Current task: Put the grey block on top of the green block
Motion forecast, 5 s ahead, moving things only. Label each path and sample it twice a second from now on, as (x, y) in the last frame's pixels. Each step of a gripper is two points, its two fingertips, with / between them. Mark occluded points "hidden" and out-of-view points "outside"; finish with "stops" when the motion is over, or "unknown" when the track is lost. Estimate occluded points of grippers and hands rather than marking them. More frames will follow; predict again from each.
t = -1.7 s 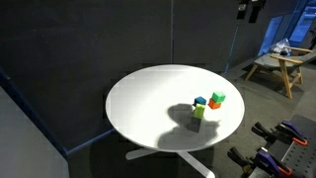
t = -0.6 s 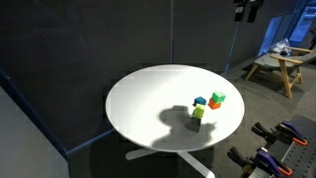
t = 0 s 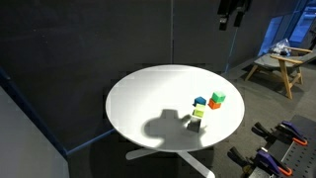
gripper: (237, 27)/(224, 31) (230, 40)/(217, 46) (225, 54)/(213, 61) (213, 62)/(202, 70) (211, 65)/(200, 72) (211, 65)/(200, 72) (207, 69)/(196, 77) (205, 75)/(197, 85) (202, 81)/(199, 93) (194, 88)/(193, 100) (192, 94)/(191, 106)

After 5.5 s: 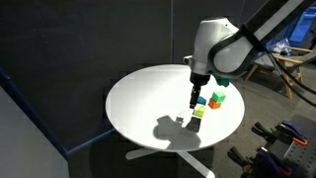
gripper: (195, 97)/(193, 108) (197, 98)/(193, 109) (196, 98)/(192, 109) (195, 103)/(191, 114) (198, 107)/(193, 118) (200, 110)/(195, 121) (199, 113)/(195, 124) (199, 114)/(195, 125) (200, 115)/(195, 126) (200, 116)/(195, 126) (199, 119)/(196, 125)

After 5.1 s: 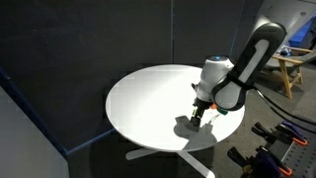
grey block: (194, 125) (195, 124) (194, 117) (193, 111) (196, 102) (201, 97) (206, 94) (209, 93) (209, 93) (209, 93) (207, 90)
gripper: (199, 119)/(196, 125) (199, 118)/(197, 125) (197, 112)/(195, 118) (197, 105)/(195, 111) (200, 95)/(197, 101) (206, 90)/(202, 94) (212, 89)/(206, 93) (214, 89)/(209, 92) stops

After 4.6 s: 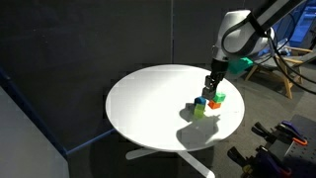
grey block: (209, 93) (207, 90) (209, 83) (213, 80) (217, 79) (220, 78) (221, 80) (220, 83) (219, 84) stops
gripper: (214, 89)/(208, 92) (213, 86)/(207, 89) (215, 79)/(208, 81) (220, 73)/(213, 74) (225, 73)/(217, 74) (227, 74)/(220, 76) (227, 76)/(220, 78) (226, 80)/(219, 82) (225, 81)/(218, 83) stops

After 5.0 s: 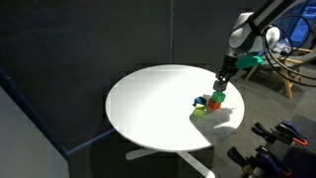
grey block: (220, 86) (220, 86) (221, 87) (221, 88) (224, 91) stops
gripper: (226, 83)/(219, 85) (226, 84)/(219, 85) (226, 84)/(219, 86) (227, 85)/(220, 87) (229, 84)/(219, 87) (230, 83)/(219, 86) (231, 80)/(219, 83) (232, 70)/(221, 74) (232, 62)/(223, 67) (229, 58)/(217, 63) (231, 53)/(218, 56)

